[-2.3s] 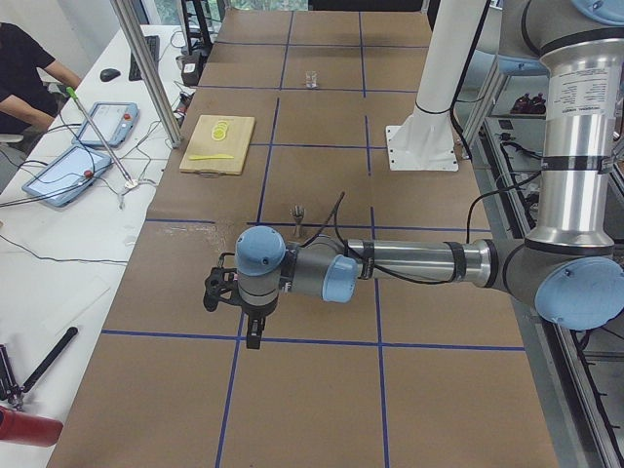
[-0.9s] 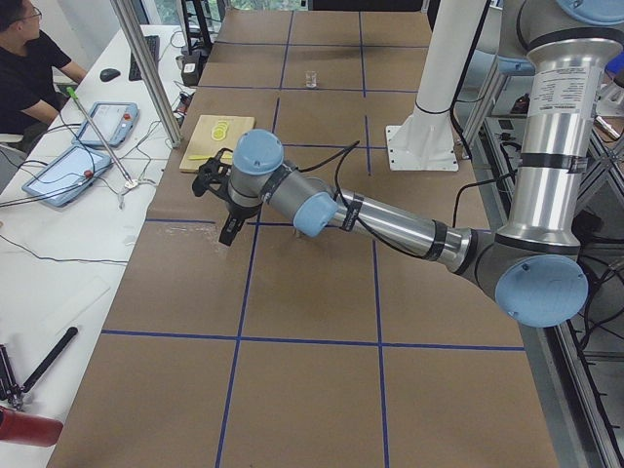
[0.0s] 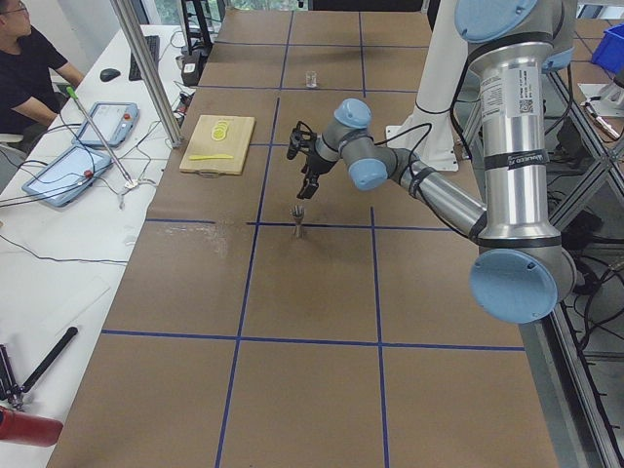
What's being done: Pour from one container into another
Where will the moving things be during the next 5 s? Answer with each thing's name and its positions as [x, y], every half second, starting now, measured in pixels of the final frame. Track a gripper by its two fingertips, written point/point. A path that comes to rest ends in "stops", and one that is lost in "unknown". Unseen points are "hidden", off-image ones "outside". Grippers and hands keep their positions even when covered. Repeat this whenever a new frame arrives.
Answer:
robot's left gripper: [298, 198]/[303, 174] [321, 216]/[321, 194] [319, 232]/[317, 211] [309, 231]/[307, 210] [305, 232]/[304, 213] [304, 231]/[302, 213] [301, 230]/[300, 215] [299, 230]/[298, 214] [298, 229]/[297, 216] [293, 231]/[292, 217] [291, 230]/[290, 220]
robot's right gripper: [302, 11]/[300, 4] [301, 11]/[300, 5] [301, 11]/[300, 5] [302, 14]/[301, 7] [305, 24]/[306, 16] [308, 31]/[310, 24] [311, 33]/[312, 25] [316, 32]/[316, 25] [318, 37]/[318, 30] [322, 44]/[322, 37] [323, 48]/[323, 40]

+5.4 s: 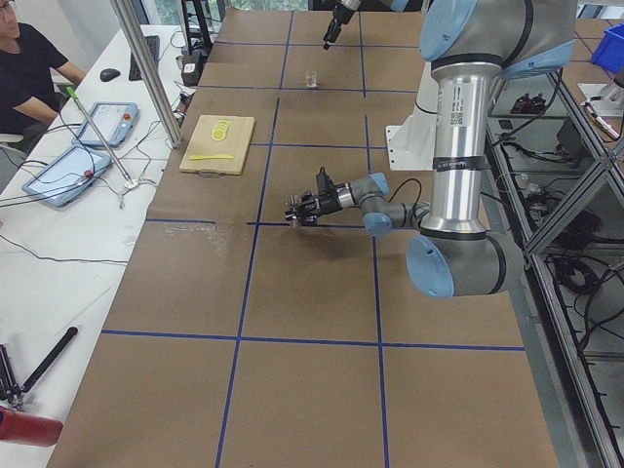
steel jigger: [293, 212] [289, 202] [284, 193] [280, 185] [280, 185] [280, 185] [279, 184] [278, 183] [278, 183] [282, 172] [290, 148]
small clear glass cup: [311, 80] [311, 80] [311, 80] [311, 80] [311, 80] [311, 80] [311, 80] [310, 78] [309, 75] [305, 73] [300, 70]
robot's left gripper: [286, 220]/[286, 215] [273, 202]/[273, 198] [272, 193]/[273, 188] [271, 193]/[272, 188] [271, 193]/[272, 189] [271, 191]/[272, 187] [271, 191]/[272, 187] [271, 192]/[272, 188] [271, 192]/[272, 187] [271, 182]/[272, 177] [279, 155]/[281, 151]
robot's right gripper: [325, 51]/[324, 44] [325, 59]/[325, 50] [319, 67]/[319, 58] [317, 75]/[317, 65] [313, 88]/[313, 77] [312, 88]/[313, 77] [310, 87]/[311, 76] [309, 86]/[310, 77] [308, 85]/[308, 79] [302, 77]/[302, 71] [299, 71]/[297, 65]

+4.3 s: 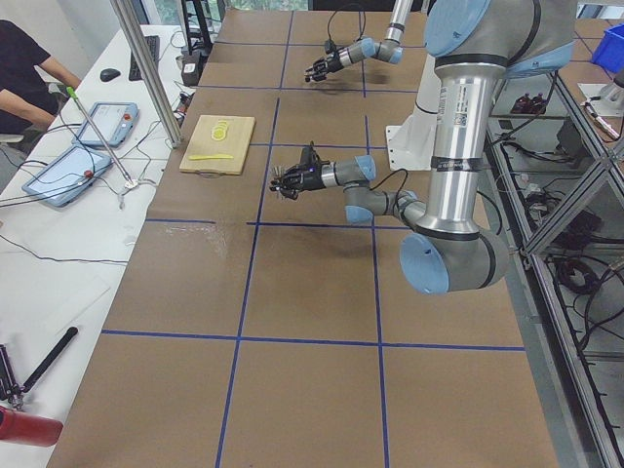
steel jigger: [278, 182] [286, 159] [295, 136] [300, 121] [302, 118] [303, 115] stops
small clear glass cup: [308, 74] [302, 71] [297, 68] [293, 66] [293, 67] [294, 68] [297, 72] stops
robot's left gripper: [271, 189]/[272, 184] [273, 165]/[275, 161] [285, 140]/[288, 138] [296, 121]/[300, 119] [298, 116]/[302, 114] [298, 119]/[302, 117] [298, 119]/[302, 117] [298, 119]/[302, 117] [299, 119]/[303, 117] stops
robot's right gripper: [306, 81]/[306, 75] [300, 72]/[299, 66] [296, 73]/[294, 66] [290, 76]/[285, 69] [290, 75]/[285, 68] [294, 77]/[288, 70] [298, 81]/[290, 73] [301, 86]/[292, 78] stops

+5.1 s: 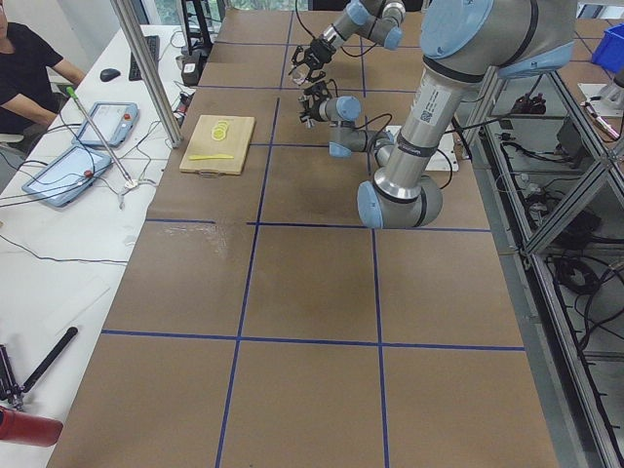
steel jigger: [307, 112] [307, 112] [307, 112] [307, 112] [307, 111] [307, 111] [303, 112] [293, 115] [288, 133] [285, 161] [282, 190]
small clear glass cup: [298, 75] [297, 74] [296, 73] [296, 72] [299, 74] [300, 71] [297, 60] [295, 47] [295, 43] [296, 45] [298, 48]
robot's left gripper: [302, 115]/[306, 113] [302, 114]/[306, 112] [302, 115]/[306, 113] [302, 115]/[305, 113] [302, 114]/[305, 112] [302, 113]/[305, 111] [300, 113]/[304, 111] [290, 116]/[294, 114] [277, 135]/[281, 132] [268, 170]/[271, 167] [270, 201]/[271, 196]
robot's right gripper: [298, 87]/[289, 77] [297, 86]/[289, 77] [295, 83]/[287, 74] [295, 82]/[286, 73] [297, 84]/[289, 75] [300, 87]/[292, 77] [295, 70]/[288, 59] [291, 53]/[286, 43] [295, 52]/[293, 45] [296, 52]/[297, 45] [297, 54]/[298, 48]

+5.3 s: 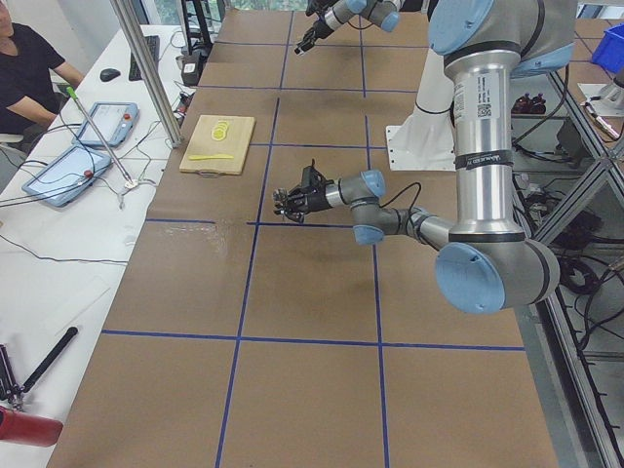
steel jigger: [281, 205] [288, 211] [296, 217] [301, 221] stops
small clear glass cup: [299, 49] [301, 51] [302, 53] [304, 55] [305, 57] [306, 59] [308, 62] [310, 67] [312, 71] [314, 75] [316, 79]
robot's left gripper: [275, 212]/[276, 207] [288, 221]/[288, 216] [291, 227]/[291, 222] [292, 226]/[292, 221] [293, 228]/[293, 217] [298, 229]/[299, 210] [306, 231]/[310, 212] [323, 227]/[329, 208] [334, 211]/[342, 192] [336, 200]/[344, 180] [334, 197]/[342, 177]
robot's right gripper: [296, 55]/[298, 49] [296, 55]/[298, 50] [298, 58]/[300, 53] [300, 61]/[302, 55] [301, 62]/[302, 57] [303, 64]/[304, 59] [304, 66]/[305, 61] [306, 71]/[307, 65] [310, 78]/[312, 72] [312, 83]/[314, 77] [313, 85]/[315, 80]

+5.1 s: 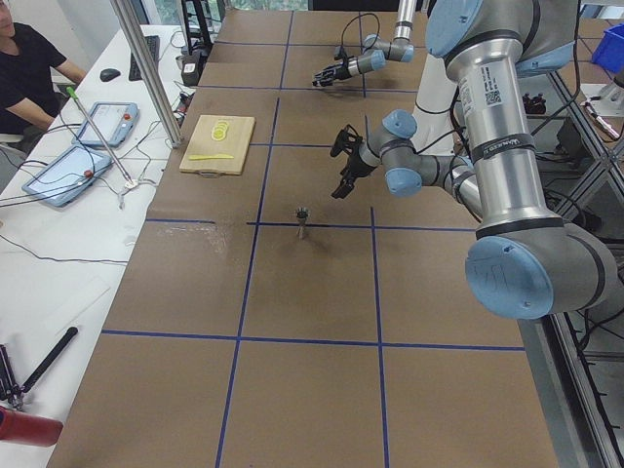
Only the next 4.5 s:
robot's left gripper: [334, 196]/[342, 176] [333, 196]/[341, 176] [333, 195]/[341, 175] [332, 191]/[340, 171] [326, 185]/[335, 165] [317, 169]/[328, 152] [286, 168]/[303, 155] [245, 195]/[269, 182] [212, 257]/[238, 234] [228, 305]/[248, 275]
robot's right gripper: [313, 85]/[315, 80] [314, 87]/[316, 78] [315, 87]/[318, 77] [323, 82]/[325, 72] [341, 77]/[342, 66] [356, 67]/[355, 54] [351, 54]/[349, 41] [332, 42]/[329, 28] [313, 18]/[308, 8] [308, 4]/outside

